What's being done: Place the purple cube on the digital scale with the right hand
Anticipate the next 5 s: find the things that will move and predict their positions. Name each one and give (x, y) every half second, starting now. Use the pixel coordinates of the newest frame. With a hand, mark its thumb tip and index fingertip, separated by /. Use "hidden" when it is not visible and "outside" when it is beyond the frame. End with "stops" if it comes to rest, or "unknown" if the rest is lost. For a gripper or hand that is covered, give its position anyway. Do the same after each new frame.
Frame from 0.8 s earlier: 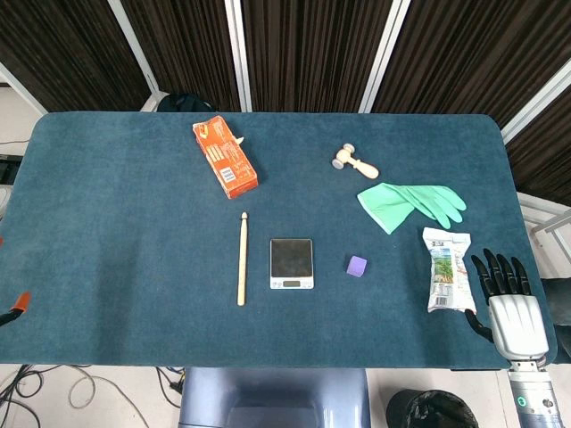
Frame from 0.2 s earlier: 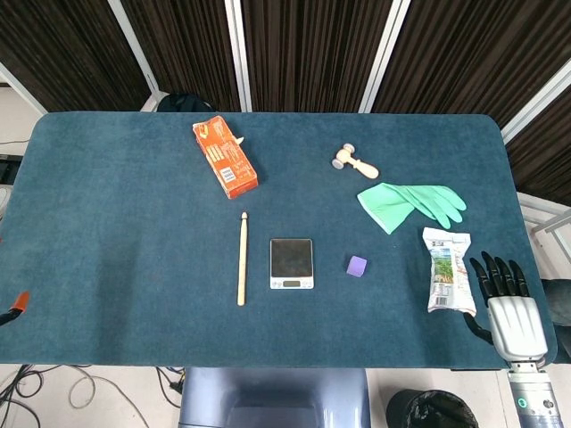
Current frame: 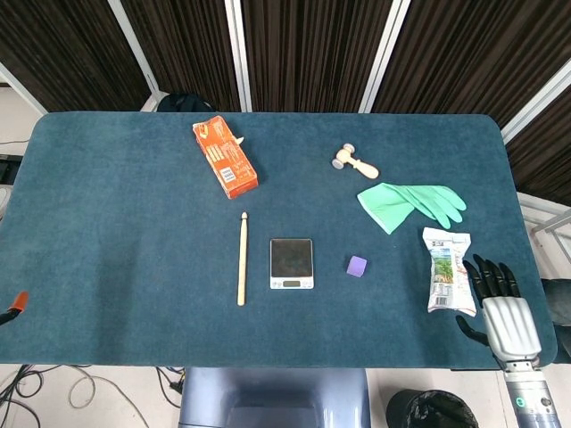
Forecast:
purple cube: (357, 266) (357, 266) (357, 266) (357, 266) (357, 266) (357, 266) (359, 265) (342, 258) (320, 256) (299, 259) (292, 259)
right robot hand: (458, 317)/(464, 261) (413, 301)/(410, 245) (354, 287)/(351, 240) (344, 278)/(343, 242) (349, 274)/(350, 245) (352, 274)/(353, 249) (357, 273)/(359, 253) (341, 266)/(342, 247) (319, 265)/(320, 245) (298, 267)/(298, 247) (292, 269)/(289, 237)

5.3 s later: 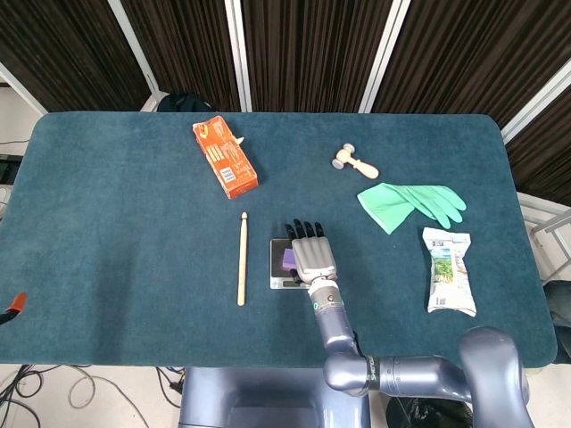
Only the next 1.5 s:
right robot hand: (292, 271)/(286, 226) (334, 269)/(330, 220) (414, 282)/(416, 231) (463, 305)/(468, 254)

